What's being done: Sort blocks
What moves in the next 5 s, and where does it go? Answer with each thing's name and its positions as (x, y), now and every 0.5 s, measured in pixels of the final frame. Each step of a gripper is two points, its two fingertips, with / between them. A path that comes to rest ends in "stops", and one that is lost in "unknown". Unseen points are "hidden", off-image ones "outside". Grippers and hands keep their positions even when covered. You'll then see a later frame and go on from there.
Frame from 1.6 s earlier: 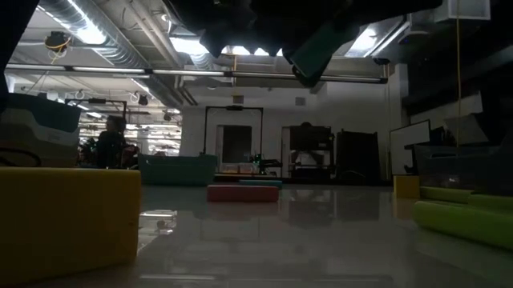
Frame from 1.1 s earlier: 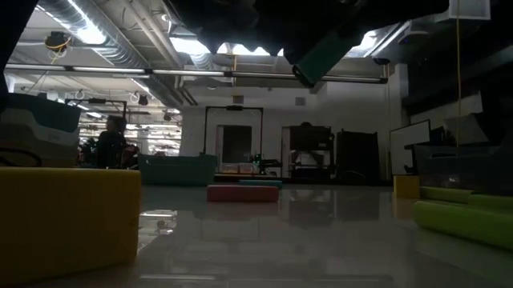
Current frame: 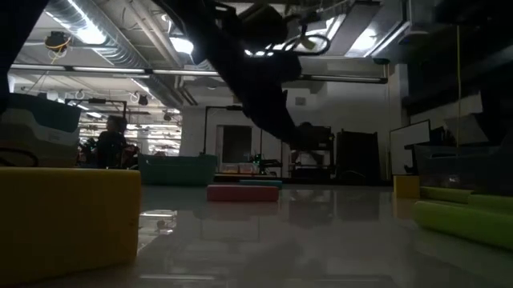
teal flat block: (261, 185) (261, 185) (261, 185) (261, 185) (264, 185) (265, 185) (265, 186) (319, 126) (387, 52) hidden hidden
robot's left gripper: (295, 145)/(298, 144) (281, 153)/(285, 153) (261, 171)/(265, 172) (259, 172)/(264, 173) (262, 180)/(267, 182) (267, 177)/(273, 178) (257, 191)/(261, 193) (291, 181)/(292, 178) (377, 81)/(378, 72) (497, 19)/(508, 5) outside
robot's right gripper: outside outside outside outside outside outside outside outside outside/(503, 46) outside outside

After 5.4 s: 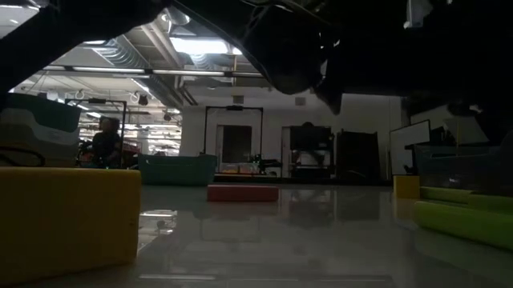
red flat block: (243, 194) (243, 194) (243, 194) (243, 194) (243, 194) (243, 194) (243, 194) (334, 138) (347, 95) (361, 52) (371, 17)
robot's left gripper: outside outside outside (269, 164)/(259, 161) (221, 158)/(209, 158) (237, 173)/(234, 176) (231, 203)/(231, 208) (328, 147)/(332, 143) (371, 57)/(372, 42) (379, 30)/(378, 12) (378, 32)/(378, 15)
robot's right gripper: outside outside outside (435, 51)/(416, 45) (451, 63)/(433, 58) (454, 82)/(434, 79) (451, 80)/(430, 78) (449, 69)/(425, 72) (408, 23)/(379, 30) (390, 29)/(373, 31) (387, 29)/(374, 31)

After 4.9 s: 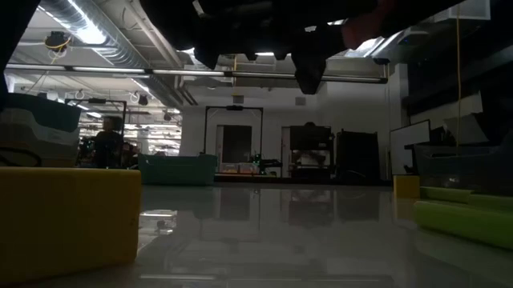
red flat block: (371, 17) (371, 17) (376, 20) (407, 34) (452, 60) (487, 101) (502, 130) hidden hidden hidden hidden
robot's left gripper: (378, 31)/(378, 14) (378, 32)/(378, 15) (379, 35)/(379, 9) (340, 108)/(341, 84) (313, 137)/(314, 118) (314, 130)/(313, 110) (243, 86)/(229, 53) (75, 101)/(39, 50) outside (22, 120)/outside (43, 175)/outside
robot's right gripper: (385, 30)/(376, 31) (388, 28)/(372, 30) (384, 29)/(376, 30) (423, 55)/(414, 55) (473, 64)/(468, 64) outside outside outside outside stops

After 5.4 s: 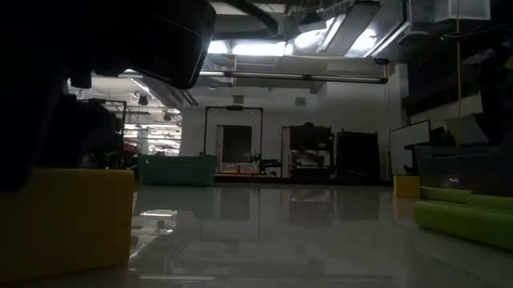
yellow rectangular block: (63, 223) (120, 207) (208, 155) (220, 131) (199, 140) (192, 148) hidden hidden hidden hidden hidden
small yellow block: (406, 187) (405, 187) (405, 187) (405, 187) (405, 187) (405, 187) (405, 187) (398, 185) (382, 180) (366, 175) (331, 148)
robot's left gripper: (24, 255)/outside (93, 245)/(66, 242) (222, 183)/(229, 174) (221, 125)/(226, 123) (192, 137)/(199, 139) (187, 137)/(198, 140) (187, 137)/(198, 140) (187, 137)/(198, 140) (187, 137)/(198, 140) (194, 138)/(205, 137) (209, 84)/(218, 76)
robot's right gripper: outside outside (482, 95)/(474, 95) (426, 75)/(420, 79) (394, 111)/(391, 112) (380, 145)/(380, 143) (379, 162)/(379, 158) (396, 171)/(392, 168) (410, 191)/(404, 186) (396, 194)/(391, 192) (326, 159)/(322, 158)

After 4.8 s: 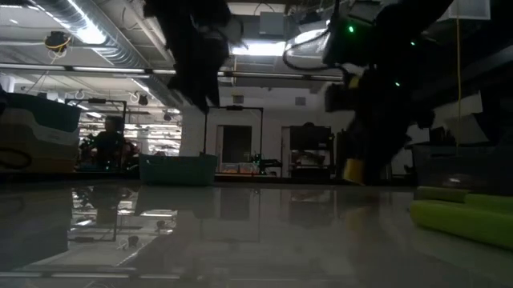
small yellow block: (356, 172) (295, 113) (253, 59) (244, 22) (242, 7) (243, 6) (244, 8) (239, 38) (213, 114) (193, 153) hidden
robot's left gripper: (205, 113)/(215, 109) (206, 52)/(214, 37) (209, 56)/(212, 32) (222, 32)/(220, 3) (236, 23)/outside (245, 20)/outside (246, 18)/(245, 1) (245, 47)/(247, 34) (215, 118)/(222, 114) (190, 144)/(198, 142) (188, 145)/(199, 141)
robot's right gripper: (365, 182)/(359, 181) (274, 109)/(270, 109) (246, 68)/(244, 65) (232, 21)/(232, 19) (231, 11)/(230, 9) (231, 11)/(231, 9) (231, 16)/(232, 13) (252, 39)/(257, 32) (317, 78)/(309, 85) (375, 49)/(368, 86) (432, 86)/(433, 125)

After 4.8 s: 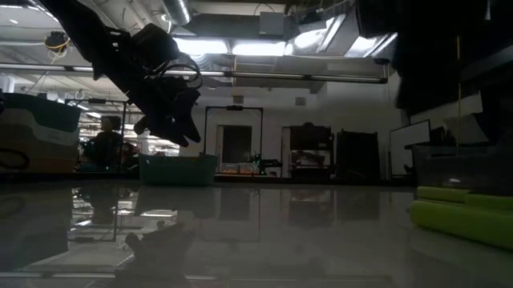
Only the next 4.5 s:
long lime green block: (467, 223) (467, 223) (467, 223) (467, 223) (483, 225) (484, 231) (409, 195) (263, 115) (235, 108) (212, 102)
robot's left gripper: (188, 145)/(198, 142) (195, 138)/(204, 131) (166, 67)/(160, 42) (155, 62)/(146, 37) (155, 65)/(147, 41) (158, 76)/(150, 54) (172, 87)/(169, 63) (192, 102)/(195, 77) (199, 116)/(206, 89) (202, 106)/(207, 76)
robot's right gripper: (405, 65)/(405, 104) (496, 134)/(483, 174) outside outside/(465, 147) outside/(450, 215) outside/(427, 227) (484, 240)/(426, 224) (270, 114)/(258, 107) (242, 110)/(237, 105) (232, 106)/(229, 101)

